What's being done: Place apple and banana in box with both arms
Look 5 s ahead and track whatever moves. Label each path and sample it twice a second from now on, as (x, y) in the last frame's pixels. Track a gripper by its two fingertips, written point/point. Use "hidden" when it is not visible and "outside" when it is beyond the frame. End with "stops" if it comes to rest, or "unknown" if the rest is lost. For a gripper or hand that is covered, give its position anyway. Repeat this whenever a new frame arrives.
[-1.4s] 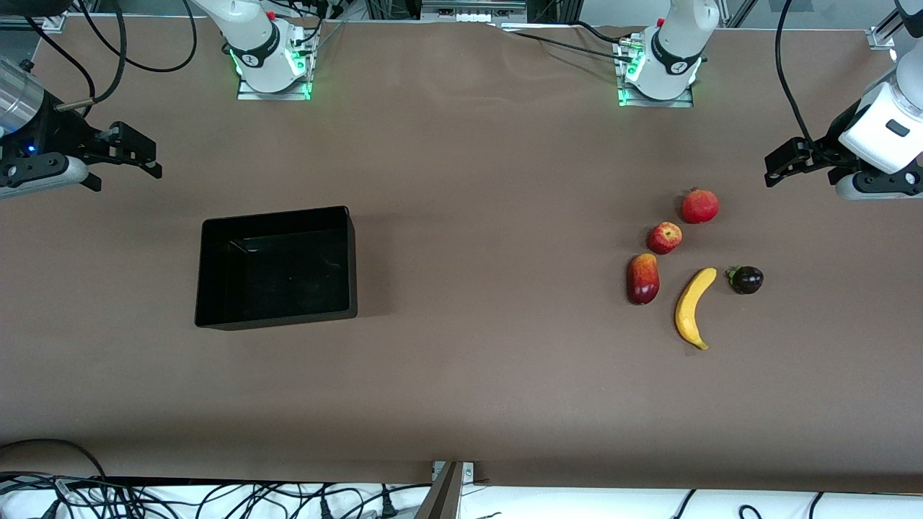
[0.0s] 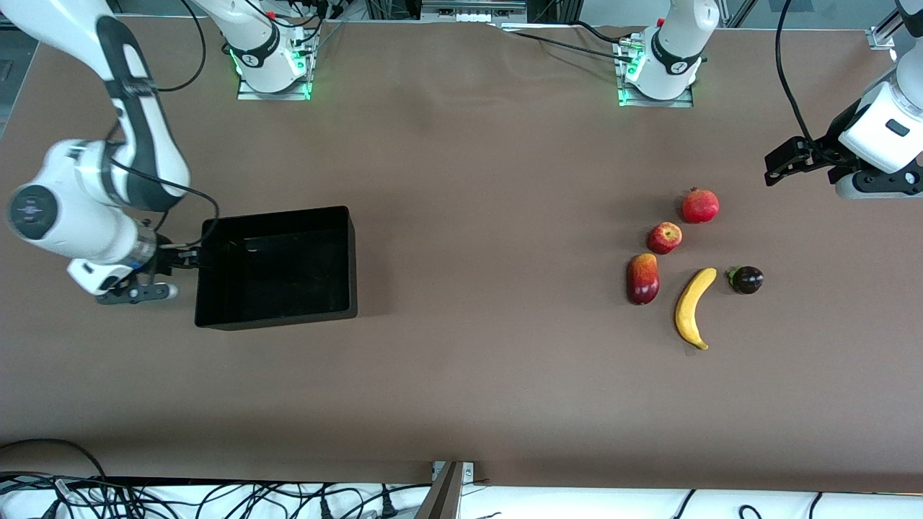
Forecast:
black box: (277, 268) (289, 271) (302, 274) (314, 277) (456, 259) (538, 255) (546, 266) (557, 259) (563, 255) stops
robot's left gripper: (769, 180)/(827, 178) (769, 180)/(827, 178) (769, 180)/(827, 178) (768, 180)/(826, 178) (768, 180)/(826, 178) (768, 180)/(826, 178) (769, 180)/(827, 178) (769, 180)/(827, 178) (734, 179)/(788, 179) (690, 217)/(734, 230) (660, 223)/(696, 240)
robot's right gripper: (170, 271)/(211, 267) (193, 259)/(221, 258) (210, 256)/(211, 256) (233, 268)/(234, 268) (372, 249)/(373, 248) (461, 236)/(462, 236) (472, 243)/(474, 243) (484, 240)/(485, 240) (488, 237)/(491, 237) (469, 252)/(497, 251) (370, 272)/(417, 270)

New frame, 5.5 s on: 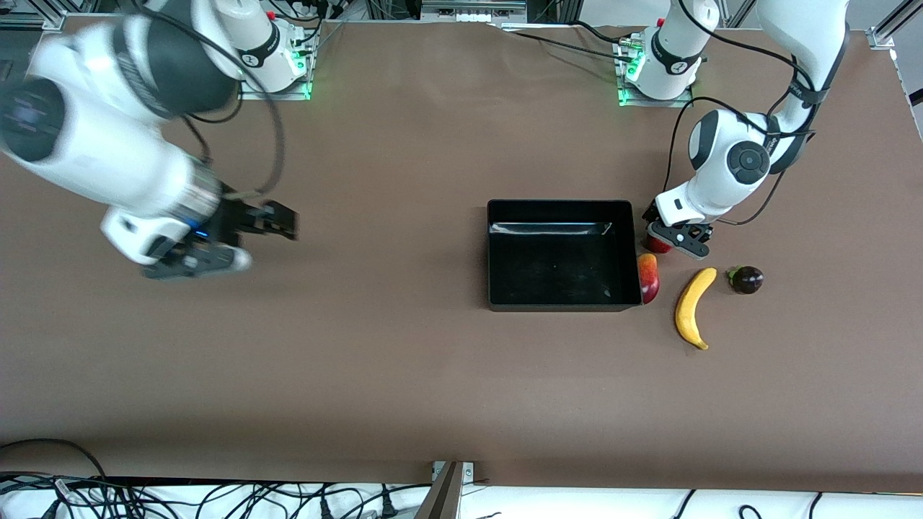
small red-yellow apple: (662, 238) (663, 241) (624, 229) (609, 229) (598, 231) (591, 232) (591, 232) (591, 232) (591, 232) (591, 232) hidden
yellow banana: (692, 307) (692, 307) (692, 307) (692, 307) (692, 307) (692, 307) (692, 307) (684, 300) (658, 277) (584, 251) (543, 257)
robot's left gripper: (649, 226)/(678, 241) (660, 231)/(685, 243) (619, 219)/(648, 224) (576, 232)/(602, 234) (575, 232)/(611, 234) (677, 258)/(722, 267) (680, 290)/(715, 306) (686, 295)/(699, 301) (691, 282)/(705, 287) (564, 247)/(579, 248) (536, 258)/(550, 258)
robot's right gripper: (241, 242)/(292, 235) (165, 206)/(218, 198) (179, 205)/(233, 197) (143, 193)/(198, 189) (139, 174)/(194, 170) (131, 181)/(188, 177) stops

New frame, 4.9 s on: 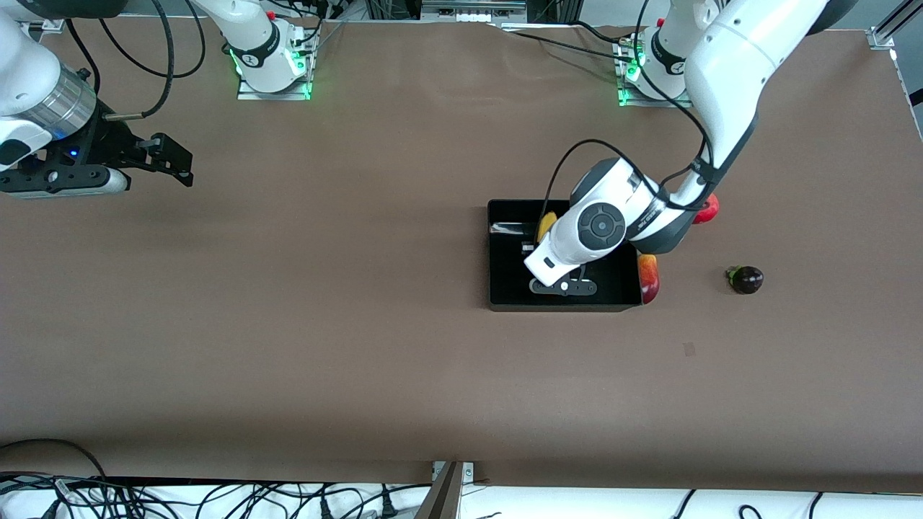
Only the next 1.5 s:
robot's left gripper: (536, 254)/(550, 254) (535, 262)/(559, 262) (593, 260)/(640, 256) (682, 238)/(736, 239)

